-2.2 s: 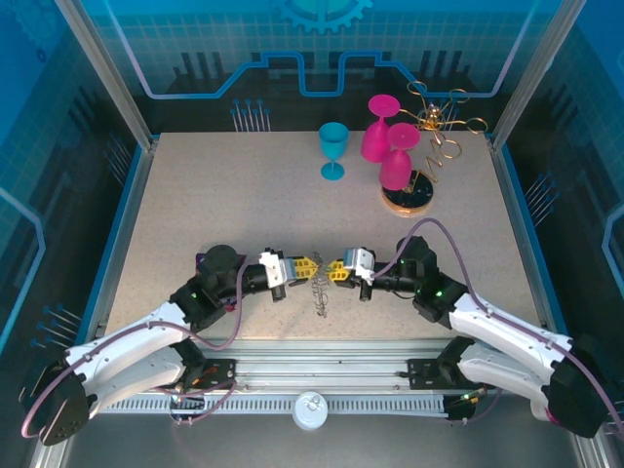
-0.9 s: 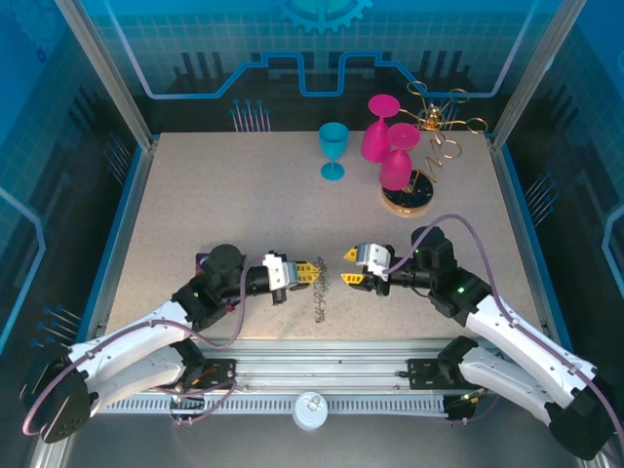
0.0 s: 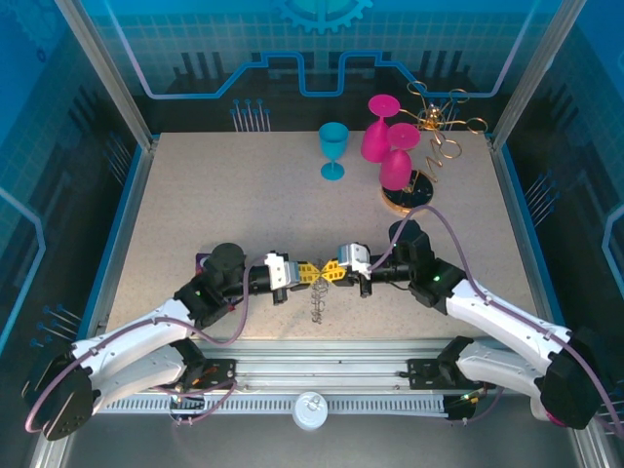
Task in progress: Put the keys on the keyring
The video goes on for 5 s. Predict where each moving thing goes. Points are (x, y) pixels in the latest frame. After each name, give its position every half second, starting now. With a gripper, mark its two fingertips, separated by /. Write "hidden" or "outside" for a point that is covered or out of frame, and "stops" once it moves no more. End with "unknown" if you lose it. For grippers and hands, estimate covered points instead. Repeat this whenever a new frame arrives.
robot's left gripper: (320, 274)/(320, 274) (321, 257)/(322, 263) (321, 265)/(322, 265) (320, 268)/(320, 268) (321, 266)/(321, 266) (322, 268)/(322, 268) (323, 269)/(323, 269) (321, 259)/(323, 270) (318, 261)/(319, 268) (319, 266)/(319, 266) (320, 268)/(320, 268)
robot's right gripper: (323, 274)/(323, 274) (326, 264)/(326, 263) (326, 267)/(326, 265) (331, 275)/(333, 265) (330, 268)/(330, 267) (328, 273)/(329, 264) (328, 270)/(329, 262) (327, 268)/(327, 267) (323, 267)/(323, 266) (324, 268)/(324, 263) (327, 272)/(328, 260)

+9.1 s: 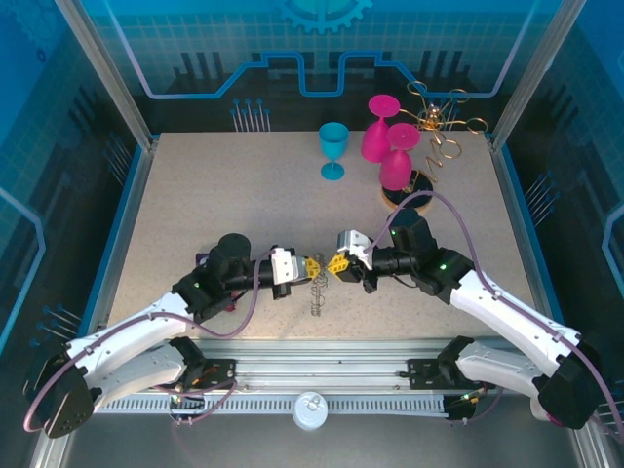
key with green tag: (327, 268) (326, 271) (325, 274) (324, 276) (320, 279) (323, 278) (326, 275) (329, 272) (333, 270) (336, 267) (325, 266)
robot's left gripper: (320, 269)/(320, 269) (322, 270)/(322, 270) (323, 270)/(323, 270) (322, 271)/(322, 271) (322, 270)/(322, 271) (322, 268)/(322, 268) (322, 268)/(322, 268) (319, 271)/(320, 272) (323, 265)/(323, 265) (321, 262)/(322, 270) (275, 233)/(298, 260)
robot's right gripper: (330, 269)/(330, 268) (323, 271)/(324, 263) (331, 271)/(332, 260) (333, 284)/(335, 271) (321, 286)/(323, 269) (322, 291)/(324, 272) (321, 279)/(323, 271) (328, 272)/(329, 271) (333, 265)/(333, 264) (337, 263)/(337, 262) (315, 258)/(315, 257)

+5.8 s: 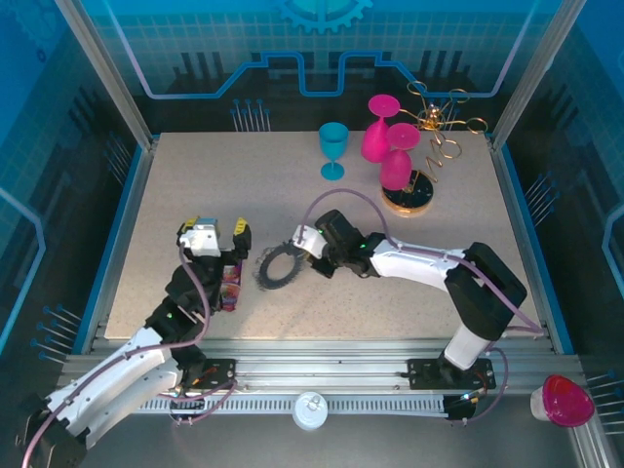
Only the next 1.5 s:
dark metal disc with keyrings: (279, 267) (308, 261) stops
key with green tag: (308, 257) (349, 262) stops
robot's right gripper: (311, 256)/(311, 255) (383, 259)/(387, 248) (403, 235)/(417, 230) (407, 218)/(423, 214)

